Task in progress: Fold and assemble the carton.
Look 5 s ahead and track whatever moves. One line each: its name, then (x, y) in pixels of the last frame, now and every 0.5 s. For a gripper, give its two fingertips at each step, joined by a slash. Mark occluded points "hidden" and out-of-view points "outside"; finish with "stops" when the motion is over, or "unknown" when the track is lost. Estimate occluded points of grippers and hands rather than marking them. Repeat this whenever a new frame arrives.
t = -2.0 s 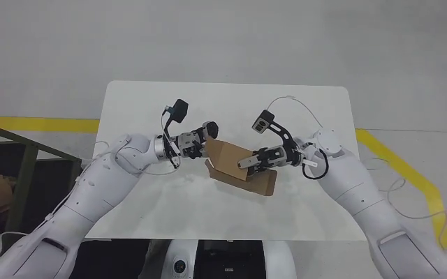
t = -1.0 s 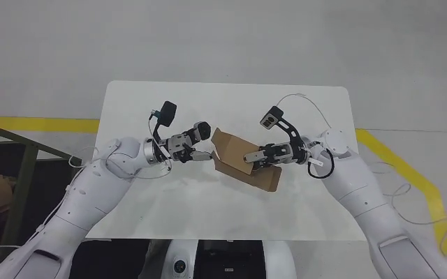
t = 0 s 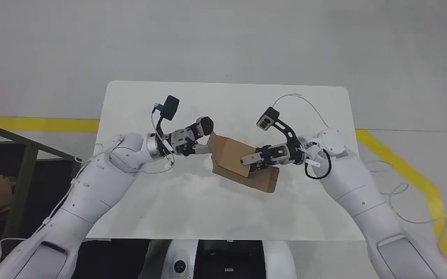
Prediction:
robot's left gripper: (213, 123)/(213, 151) (204, 120)/(201, 142) (198, 139)/(196, 145) (207, 137)/(217, 151) (205, 141)/(220, 147) (198, 143)/(214, 144) (202, 146)/(216, 147) (203, 146)/(213, 142) (210, 154)/(218, 148) stops

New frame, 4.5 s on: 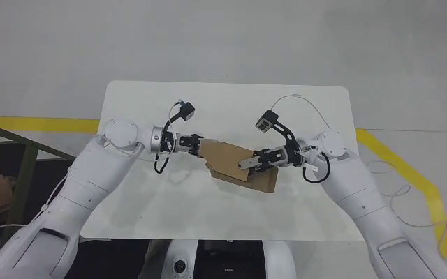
robot's left gripper: (210, 150)/(218, 144) (210, 151)/(217, 145) (215, 159)/(222, 157) (216, 158)/(223, 155) (205, 154)/(205, 145) (202, 163)/(203, 163) (210, 158)/(214, 157) (213, 158)/(218, 159) (197, 144)/(198, 139) (208, 150)/(215, 150) (211, 154)/(220, 158)

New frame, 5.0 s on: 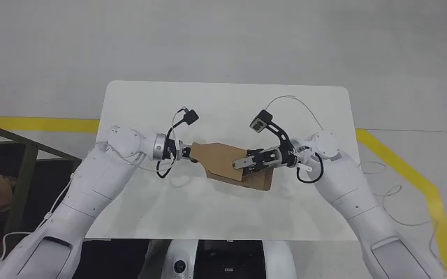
robot's left gripper: (211, 154)/(220, 158) (199, 142)/(201, 139) (196, 146)/(200, 143) (190, 152)/(206, 150) (195, 159)/(207, 150) (203, 161)/(210, 148) (202, 162)/(209, 151) (201, 165)/(209, 155) (204, 165)/(212, 155) stops

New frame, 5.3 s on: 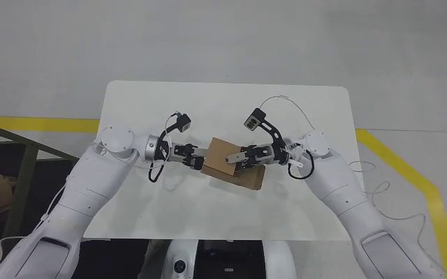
robot's left gripper: (204, 162)/(211, 153) (187, 143)/(195, 140) (183, 126)/(187, 142) (183, 126)/(187, 142) (186, 127)/(192, 148) (196, 129)/(206, 166) (198, 128)/(208, 169) (198, 144)/(208, 184) (202, 148)/(215, 187) (212, 150)/(222, 189) (214, 150)/(224, 187)
robot's right gripper: (226, 160)/(226, 160) (231, 163)/(231, 163) (222, 171)/(223, 171) (226, 154)/(233, 162) (239, 149)/(239, 156) (257, 153)/(247, 156) (263, 158)/(252, 160) (264, 157)/(255, 160) (262, 160)/(253, 161) stops

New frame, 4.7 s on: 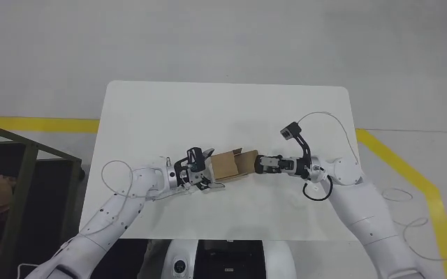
robot's left gripper: (213, 149)/(224, 188) (214, 150)/(225, 186) (216, 150)/(226, 181) (215, 149)/(225, 180) (216, 151)/(225, 179) (219, 153)/(226, 180) (216, 150)/(225, 177) (218, 153)/(226, 181) stops
robot's right gripper: (262, 161)/(252, 163) (262, 162)/(252, 165) (263, 170)/(256, 176) (255, 171)/(255, 172) (251, 164)/(251, 164) (246, 160)/(246, 160) (253, 168)/(253, 168) (248, 166)/(248, 166) (237, 169)/(237, 170) (240, 166)/(240, 166) (261, 149)/(261, 149)

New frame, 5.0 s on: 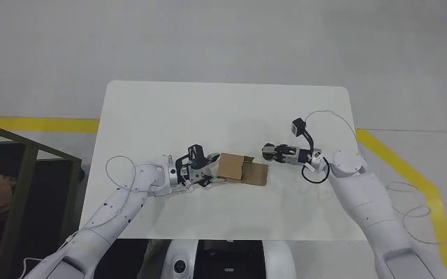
robot's left gripper: (219, 154)/(225, 182) (215, 145)/(221, 184) (221, 145)/(220, 186) (228, 146)/(224, 186) (229, 150)/(227, 184) (228, 148)/(226, 182) (228, 149)/(226, 183) (230, 151)/(228, 184) (230, 152)/(228, 183) stops
robot's right gripper: (261, 149)/(261, 149) (260, 149)/(260, 150) (261, 150)/(261, 150) (260, 152)/(260, 152) (258, 153)/(258, 153) (249, 160)/(249, 160) (242, 160)/(242, 160) (249, 157)/(249, 157) (264, 162)/(264, 162) (254, 163)/(254, 164) (245, 168)/(245, 168)

